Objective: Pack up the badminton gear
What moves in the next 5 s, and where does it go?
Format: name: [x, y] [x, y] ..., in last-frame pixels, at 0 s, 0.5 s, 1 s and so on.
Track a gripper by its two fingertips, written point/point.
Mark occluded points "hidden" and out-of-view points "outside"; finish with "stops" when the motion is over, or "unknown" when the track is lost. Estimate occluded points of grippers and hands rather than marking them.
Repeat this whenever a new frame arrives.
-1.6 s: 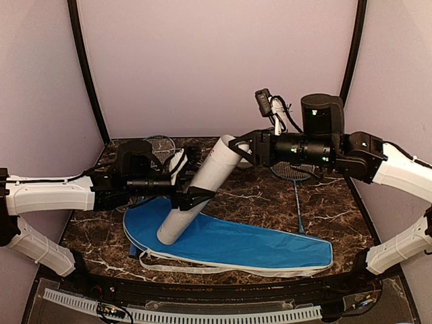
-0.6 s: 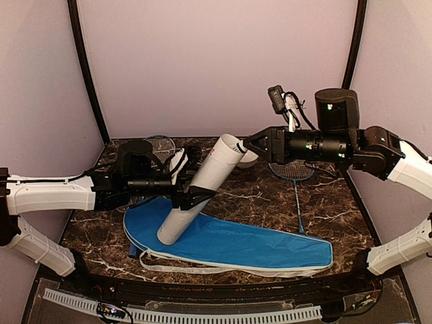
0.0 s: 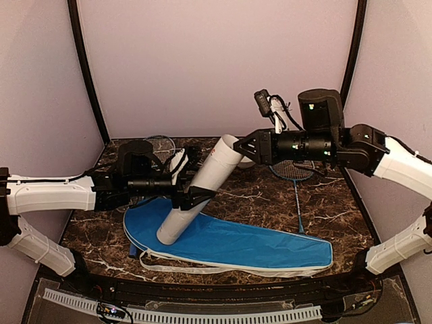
white shuttlecock tube: [201, 188] [199, 182] [196, 176] [196, 177] [196, 176] [215, 166] [239, 156] [240, 165] stops
robot's left gripper: [207, 174]/[214, 194] [207, 174]/[214, 193] [199, 160]/[210, 176] [199, 161]/[209, 176] [197, 158]/[209, 175] [168, 137]/[184, 159] [122, 167]/[139, 169] [123, 190]/[134, 190] [128, 203]/[136, 203] [131, 206]/[136, 206] [132, 205]/[132, 205]
robot's right gripper: [234, 146]/[241, 145] [229, 141]/[242, 138] [226, 145]/[246, 139] [190, 156]/[211, 146] [187, 147]/[202, 140] [201, 143]/[218, 132] [226, 138]/[242, 123] [221, 150]/[236, 134] [218, 152]/[232, 135] stops

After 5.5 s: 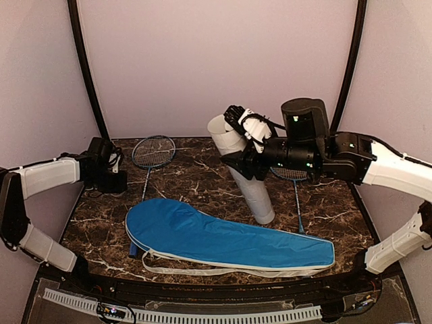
white shuttlecock tube: [242, 169] [230, 185] [216, 199] [231, 230] [232, 235] [230, 231] [230, 223] [229, 214] stops
clear plastic tube lid: [122, 190] [132, 175] [144, 167] [143, 177] [144, 192] [147, 194] [150, 187] [152, 179] [159, 185] [163, 189] [166, 192]
robot's left gripper: [126, 188]/[127, 188] [151, 152]/[151, 152] [152, 168]/[153, 168] [151, 177]/[152, 177] [152, 190]/[152, 190] [151, 208]/[151, 208] [155, 207]/[155, 206] [154, 179]/[153, 179] [160, 184]/[160, 184] [165, 190]/[165, 190] [170, 192]/[170, 192]
robot's right gripper: [222, 158]/[234, 139] [208, 178]/[219, 158] [183, 203]/[190, 180] [195, 247]/[194, 225] [194, 255]/[195, 224] [206, 246]/[207, 218] [206, 234]/[211, 213] [199, 218]/[208, 197] stops

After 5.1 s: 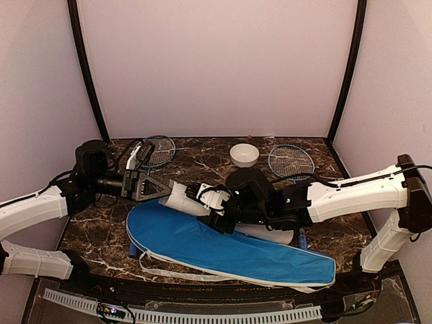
white shuttlecock tube: [227, 215] [227, 215] [225, 214] [222, 212] [222, 211] [223, 210] [221, 204] [219, 202] [222, 206] stops
clear plastic tube lid: [166, 192] [166, 192] [166, 189] [166, 182] [167, 181] [169, 179] [171, 170] [171, 167] [172, 173] [173, 180] [173, 176]
robot's left gripper: [171, 193]/[170, 192] [173, 193]/[171, 192] [173, 188]/[171, 188] [172, 180]/[169, 181] [173, 179]/[170, 179] [177, 183]/[173, 183] [173, 161]/[168, 165] [169, 157]/[167, 162] [175, 167]/[173, 171] [178, 175]/[177, 178] [178, 174]/[176, 178]
robot's right gripper: [198, 219]/[206, 199] [198, 219]/[206, 199] [195, 217]/[204, 198] [192, 214]/[201, 194] [190, 212]/[200, 192] [194, 213]/[203, 193] [194, 203]/[204, 183] [194, 203]/[204, 182] [195, 208]/[205, 188] [198, 212]/[207, 192] [199, 212]/[209, 192]

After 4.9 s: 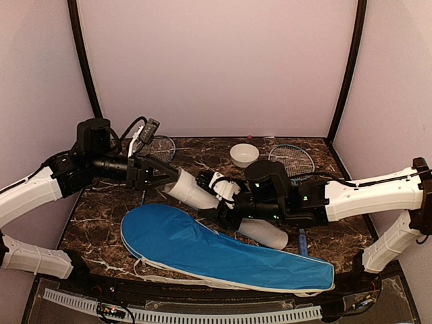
white shuttlecock tube: [225, 211] [245, 189] [294, 170] [321, 197] [329, 213] [327, 216] stops
clear plastic tube lid: [173, 180] [203, 145] [266, 111] [310, 144] [325, 165] [325, 171] [323, 171] hidden hidden [326, 170] [325, 170]
blue racket bag: [215, 252] [215, 252] [215, 252] [215, 252] [215, 252] [215, 252] [215, 252] [215, 252] [215, 252] [216, 250] [213, 240]
robot's left gripper: [178, 174]/[176, 178] [142, 113]/[149, 118] [135, 147]/[150, 146] [126, 165]/[144, 167] [124, 164]/[142, 165] [124, 164]/[142, 166] [125, 167]/[143, 166] [117, 210]/[132, 200] [117, 232]/[130, 219] [128, 233]/[133, 227] [128, 190]/[129, 189]
robot's right gripper: [199, 212]/[209, 192] [207, 179]/[221, 161] [272, 146]/[289, 140] [313, 173]/[328, 174] [321, 189]/[337, 192] [321, 177]/[343, 184] [286, 166]/[308, 166] [259, 187]/[279, 182] [253, 185]/[273, 180] [247, 187]/[266, 181] [207, 216]/[225, 197]

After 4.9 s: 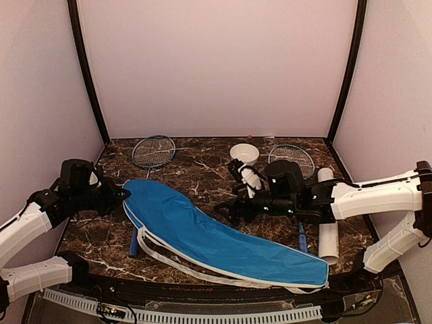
blue racket bag: [213, 241] [209, 232] [211, 232] [214, 231] [215, 224] [212, 204] [209, 204] [218, 220] [219, 219] [205, 213] [191, 210]
robot's left gripper: [129, 195]/[130, 194] [126, 179]/[127, 178] [125, 179]/[126, 177] [125, 176]/[125, 175] [117, 128]/[133, 117] [145, 120]/[157, 116] [187, 159]/[195, 160] [202, 184]/[210, 186] [208, 191]/[211, 191] [203, 184]/[204, 184] [195, 177]/[196, 177]
robot's right gripper: [215, 209]/[232, 192] [180, 242]/[194, 223] [173, 255]/[186, 237] [181, 243]/[185, 237] [183, 208]/[184, 208] [206, 153]/[207, 153] [206, 156]/[206, 156] [211, 167]/[212, 167] [213, 168]/[213, 168] [216, 163]/[232, 169] [232, 166]/[251, 172]

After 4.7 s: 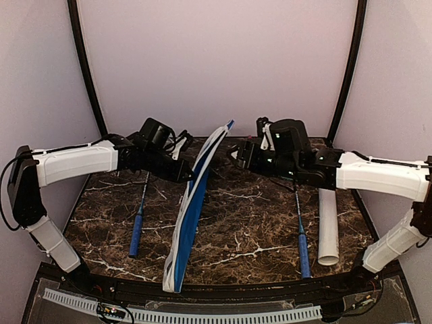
robot's left gripper: [194, 178]/[195, 178] [196, 182]/[197, 182] [196, 184]/[197, 185] [196, 184]/[196, 184] [187, 175]/[188, 175] [182, 171]/[182, 171] [182, 174]/[182, 174] stops
robot's right gripper: [228, 153]/[246, 160] [217, 181]/[235, 185] [199, 175]/[213, 179] [201, 176]/[207, 177] [219, 183]/[219, 184] [234, 189]/[234, 189] [244, 182]/[259, 184] [281, 234]/[298, 235] [295, 249]/[311, 251] [297, 254]/[309, 256] [297, 256]/[304, 256]

